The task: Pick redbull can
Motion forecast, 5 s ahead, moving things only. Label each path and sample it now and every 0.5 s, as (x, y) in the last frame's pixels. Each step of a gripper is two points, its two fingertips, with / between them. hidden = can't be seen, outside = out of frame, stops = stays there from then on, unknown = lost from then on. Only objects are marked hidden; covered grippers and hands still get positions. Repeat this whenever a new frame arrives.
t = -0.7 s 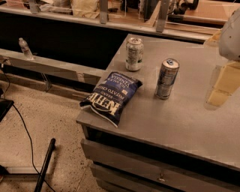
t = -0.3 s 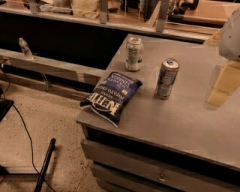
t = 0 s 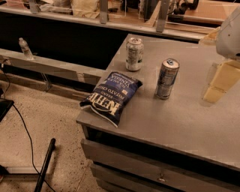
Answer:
blue and silver Red Bull can: (167, 79) (167, 79) (167, 79) (167, 79) (167, 79) (167, 79) (167, 78) (167, 77) (165, 77) (161, 75) (161, 61)
robot gripper with yellow fingers: (206, 103)/(200, 42) (185, 95)/(185, 40) (174, 91)/(178, 41) (167, 89)/(176, 43) (161, 87)/(173, 45) (164, 88)/(176, 45) (163, 83)/(173, 49) (161, 75)/(166, 55) (159, 72)/(162, 57) (155, 70)/(157, 54) (155, 55)/(158, 38)

